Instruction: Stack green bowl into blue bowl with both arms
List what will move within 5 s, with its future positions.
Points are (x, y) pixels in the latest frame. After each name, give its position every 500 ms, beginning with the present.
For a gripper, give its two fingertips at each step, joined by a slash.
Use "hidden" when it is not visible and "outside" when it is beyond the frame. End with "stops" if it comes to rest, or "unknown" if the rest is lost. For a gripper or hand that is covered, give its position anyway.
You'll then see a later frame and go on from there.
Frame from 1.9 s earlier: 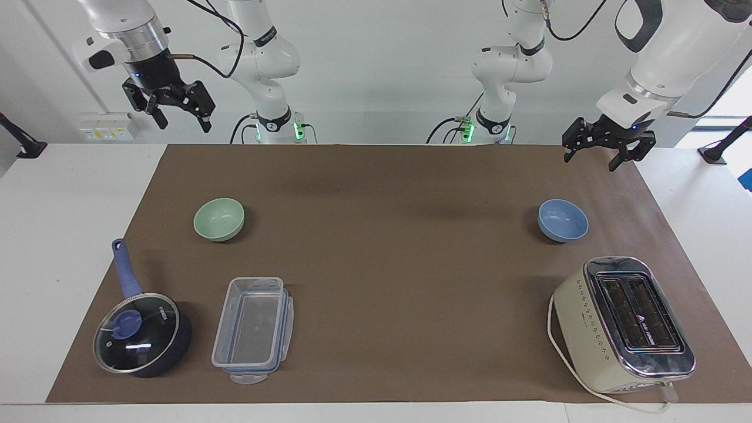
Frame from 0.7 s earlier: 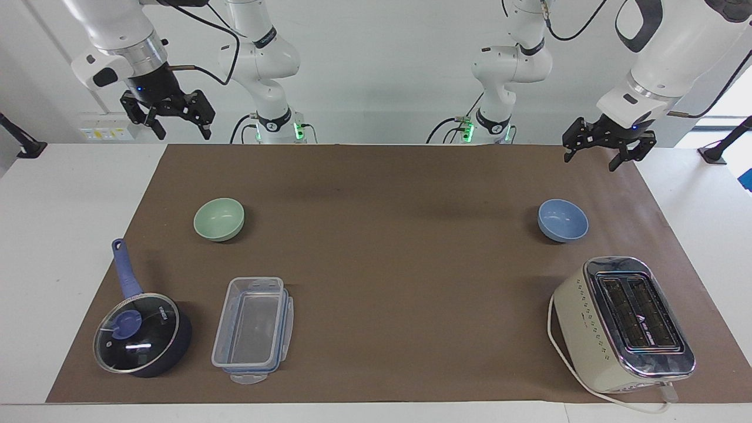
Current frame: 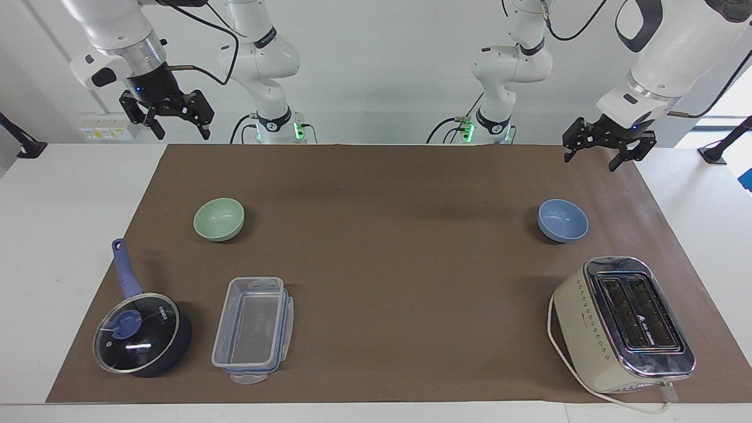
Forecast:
right gripper: (565, 162)/(611, 172) (565, 162)/(611, 172) (565, 162)/(611, 172) (565, 163)/(611, 172) (564, 166)/(609, 176) (570, 177)/(612, 186) (576, 189)/(614, 198) (574, 202)/(610, 208) (570, 214)/(604, 219) (568, 221)/(592, 223) (573, 223)/(580, 223)

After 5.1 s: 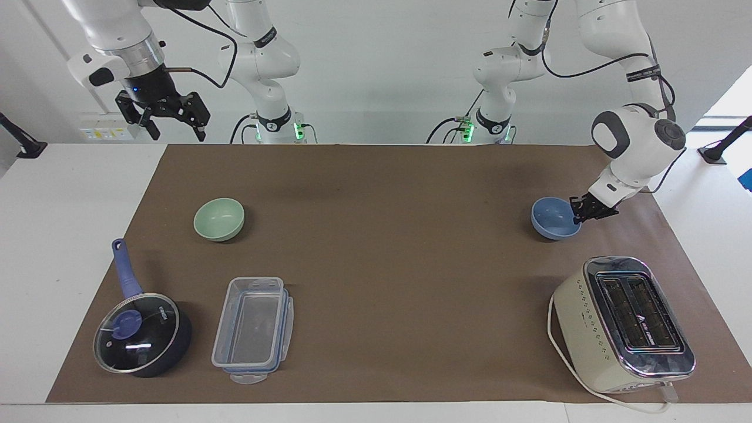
blue bowl: (556, 219) (546, 210) (496, 210) (415, 208) (382, 201) stops
left gripper: (156, 140)/(202, 141) (156, 140)/(202, 141) (156, 140)/(202, 141) (156, 140)/(202, 141) (156, 140)/(202, 141) (160, 151)/(205, 151) (170, 180)/(213, 179) (174, 213)/(213, 208) (179, 223)/(217, 217) (183, 225)/(214, 219) (191, 223)/(207, 219)
right gripper: (575, 223)/(578, 223) (565, 215)/(568, 216) (515, 215)/(519, 216) (434, 211)/(438, 212) (400, 204)/(406, 206) (402, 202)/(419, 206) (418, 200)/(451, 206) (482, 184)/(519, 192) (556, 154)/(601, 163) (569, 153)/(615, 163) (569, 152)/(615, 161)

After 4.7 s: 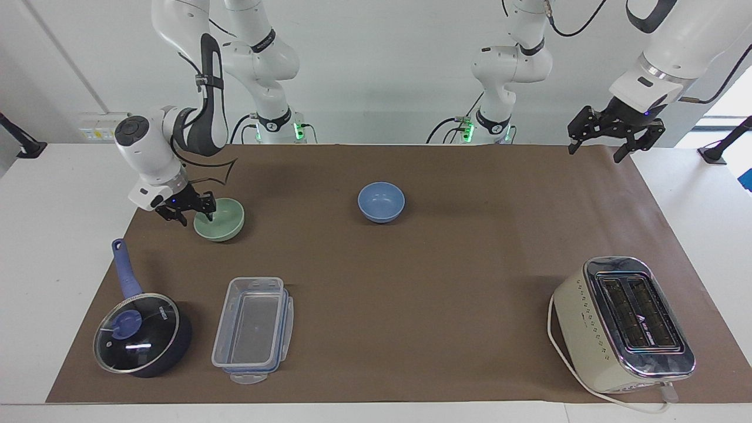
green bowl: (219, 220) (219, 214) (225, 194) (248, 174) (307, 174) (358, 175) (369, 180) (377, 185) (377, 187) stops
left gripper: (186, 226)/(211, 220) (194, 221)/(204, 218) (201, 203)/(205, 200) (223, 184)/(227, 182) (281, 184)/(285, 181) (332, 183)/(337, 181) (344, 188)/(349, 185) (353, 193)/(358, 190) (354, 194)/(358, 192) stops

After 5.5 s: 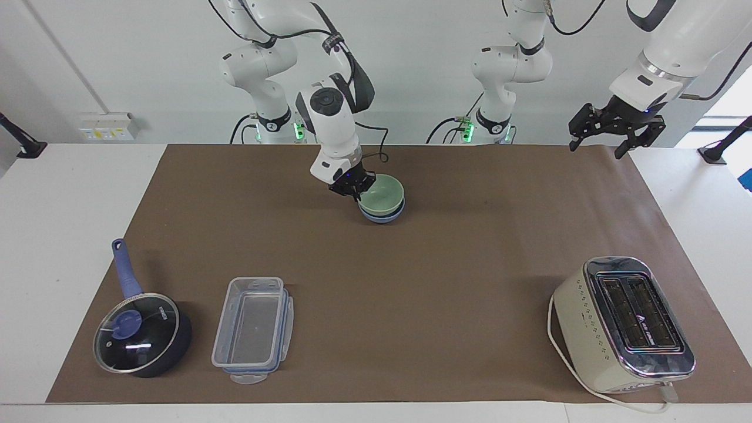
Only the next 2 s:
left gripper: (356, 201)/(361, 199) (359, 201)/(364, 199) (357, 205)/(364, 202) (343, 207)/(368, 201) (299, 202)/(338, 198)

